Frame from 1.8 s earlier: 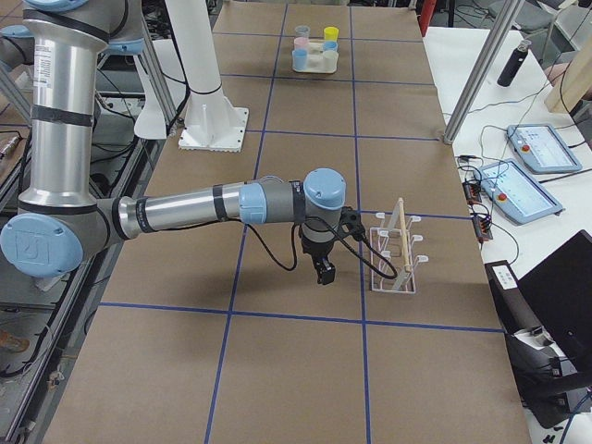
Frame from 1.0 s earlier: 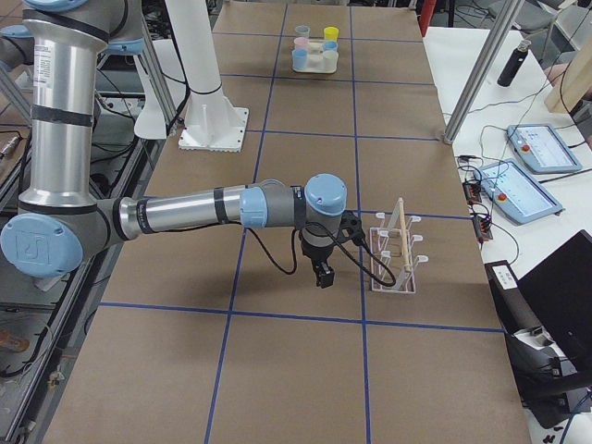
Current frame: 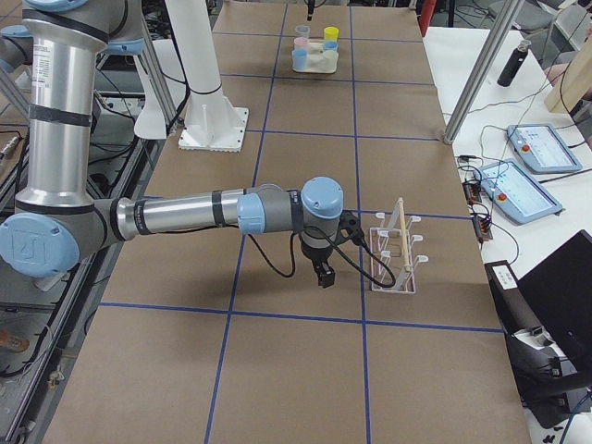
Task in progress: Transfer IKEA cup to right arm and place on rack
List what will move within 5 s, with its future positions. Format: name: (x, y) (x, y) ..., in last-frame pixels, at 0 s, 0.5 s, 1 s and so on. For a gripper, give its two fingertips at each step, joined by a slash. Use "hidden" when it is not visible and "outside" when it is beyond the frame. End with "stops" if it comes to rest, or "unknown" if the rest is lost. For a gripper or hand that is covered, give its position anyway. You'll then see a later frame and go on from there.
grey cup: (302, 33) (302, 33) (302, 33) (303, 32) (303, 26) (304, 19) (309, 17) (324, 25) (338, 33) (344, 43) (339, 56)
robot's left gripper: (311, 12)/(310, 19) (307, 14)/(306, 22) (303, 19)/(303, 26) (302, 23)/(301, 30) (301, 28)/(301, 29) (300, 20)/(299, 20) (307, 7)/(307, 7) (325, 5)/(325, 5) (338, 21)/(338, 21) (341, 45)/(342, 45) (332, 60)/(332, 60)
robot's right gripper: (308, 254)/(321, 282) (307, 254)/(320, 282) (307, 253)/(320, 281) (307, 252)/(320, 280) (307, 252)/(320, 280) (308, 251)/(321, 279) (312, 247)/(326, 274) (332, 218)/(344, 246) (353, 168)/(361, 194) (355, 129)/(358, 155) (345, 89)/(344, 116)

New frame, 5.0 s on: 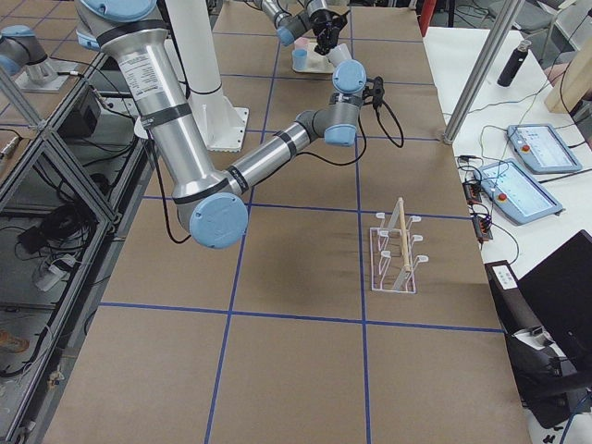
grey cup: (339, 56) (333, 45) (329, 38) (323, 35) (315, 34) (314, 34) (314, 34) (314, 34) (317, 35) (333, 74) (354, 124)
robot's left gripper: (332, 60)/(333, 60) (324, 52)/(325, 51) (323, 40)/(323, 40) (312, 39)/(313, 39) (307, 40)/(308, 40) (306, 40)/(306, 40) (307, 39)/(308, 38) (307, 39)/(308, 38) (304, 41)/(315, 29) (307, 46)/(322, 25) (312, 57)/(325, 36)
robot's right gripper: (345, 91)/(344, 117) (337, 54)/(333, 82) (327, 37)/(321, 64) (325, 32)/(318, 58) (324, 31)/(316, 55) (325, 30)/(317, 53) (323, 30)/(315, 52) (322, 31)/(315, 48) (323, 30)/(316, 47) (343, 56)/(338, 75) (369, 116)/(368, 137)

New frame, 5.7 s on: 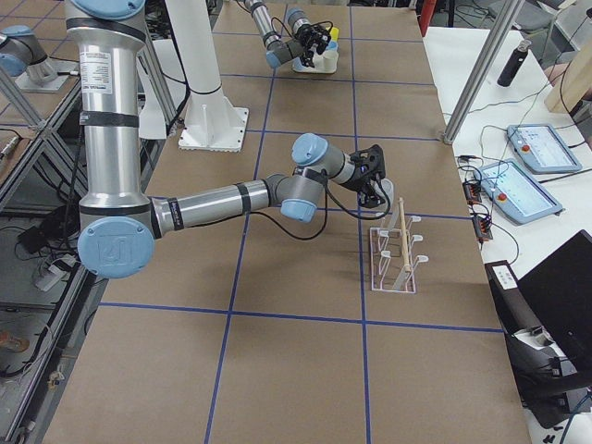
grey cup: (382, 194) (381, 201) (381, 208) (380, 216) (378, 220) (376, 224) stops
robot's left gripper: (314, 64)/(326, 44) (314, 67)/(326, 47) (314, 67)/(326, 48) (314, 67)/(326, 47) (316, 66)/(327, 46) (334, 44)/(340, 24) (355, 26)/(357, 13) (358, 8)/(357, 8) (352, 7)/(350, 12) (340, 18)/(338, 23) (337, 25)/(335, 29)
robot's right gripper: (380, 182)/(382, 201) (376, 197)/(378, 216) (379, 202)/(381, 221) (378, 206)/(380, 223) (380, 206)/(382, 230) (375, 186)/(377, 211) (357, 165)/(359, 190) (348, 160)/(349, 184) (343, 159)/(345, 183) (339, 158)/(341, 181) (337, 158)/(340, 180)

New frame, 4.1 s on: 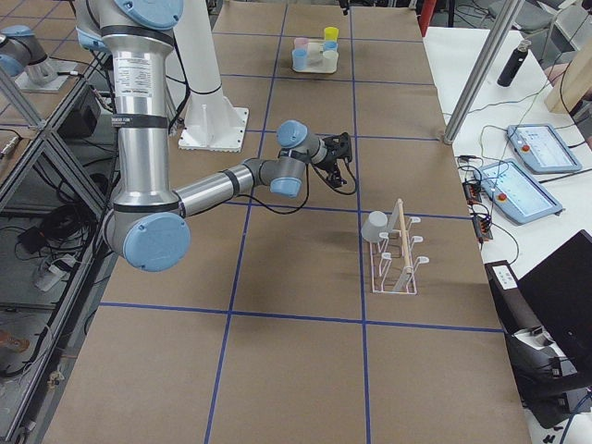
yellow cup: (331, 35) (331, 35) (331, 35) (332, 32) (333, 28) (334, 24) (348, 23) (359, 23) (350, 31) (341, 39) (335, 46)
robot's left gripper: (349, 10)/(347, 14) (339, 20)/(337, 24) (337, 26)/(334, 30) (336, 29)/(334, 32) (335, 30)/(335, 30) (335, 19)/(335, 19) (349, 10)/(349, 10) (360, 25)/(360, 24) (347, 52)/(347, 51) (337, 48)/(338, 47) (329, 52)/(329, 51)
robot's right gripper: (342, 159)/(344, 182) (339, 158)/(341, 181) (337, 158)/(339, 181) (337, 158)/(339, 181) (336, 158)/(338, 181) (336, 156)/(338, 178) (341, 137)/(340, 162) (337, 110)/(336, 136) (336, 78)/(331, 104) (333, 56)/(325, 81) (334, 51)/(325, 76)

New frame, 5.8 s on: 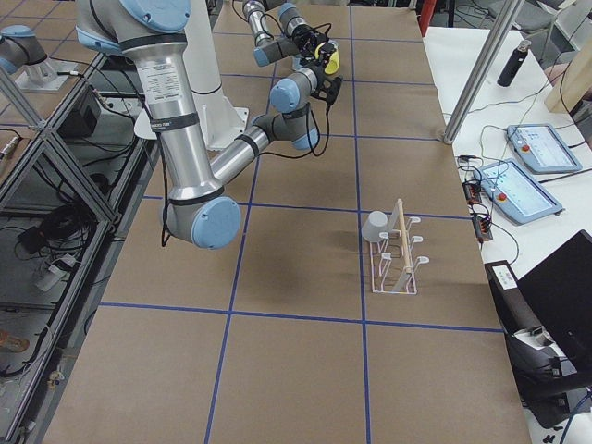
yellow cup: (327, 58) (326, 58) (324, 58) (324, 58) (325, 59) (327, 59) hidden hidden hidden (386, 225) (385, 228)
robot's left gripper: (322, 64)/(323, 63) (320, 65)/(320, 65) (317, 67)/(317, 66) (317, 64)/(317, 64) (315, 66)/(321, 55) (313, 66)/(326, 44) (317, 77)/(326, 57) (317, 85)/(326, 67) (317, 88)/(326, 71) (318, 90)/(327, 73) (318, 92)/(327, 76)
robot's right gripper: (334, 50)/(325, 75) (333, 50)/(325, 74) (334, 51)/(326, 74) (333, 53)/(327, 71) (333, 52)/(327, 70) (341, 57)/(335, 75) (368, 96)/(363, 116) (390, 152)/(389, 173) (395, 190)/(395, 210) (394, 211)/(393, 230) (392, 219)/(391, 238)

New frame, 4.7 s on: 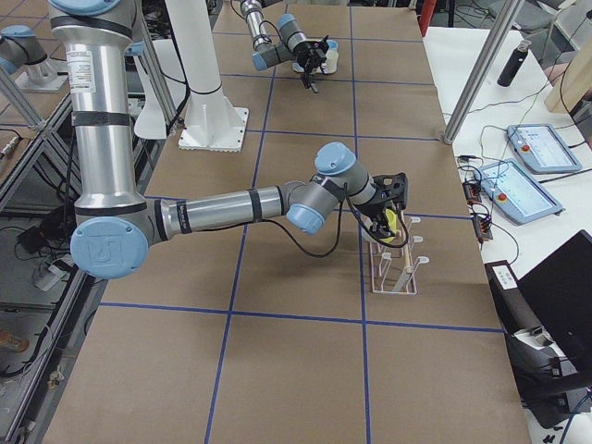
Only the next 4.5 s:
yellow cup: (386, 225) (385, 229) (384, 234) (382, 238) (380, 242) stops
robot's left gripper: (318, 90)/(327, 74) (318, 92)/(327, 76) (319, 93)/(327, 78) (319, 94)/(328, 78) (321, 91)/(329, 76) (331, 76)/(335, 65) (329, 54)/(330, 45) (327, 47)/(327, 38) (326, 46)/(327, 39) (330, 36)/(330, 36)
robot's right gripper: (393, 215)/(392, 234) (393, 219)/(392, 238) (394, 224)/(393, 243) (394, 225)/(393, 244) (393, 214)/(392, 241) (384, 185)/(385, 211) (380, 164)/(385, 187) (372, 149)/(378, 172) (357, 144)/(365, 167) (345, 156)/(352, 179)

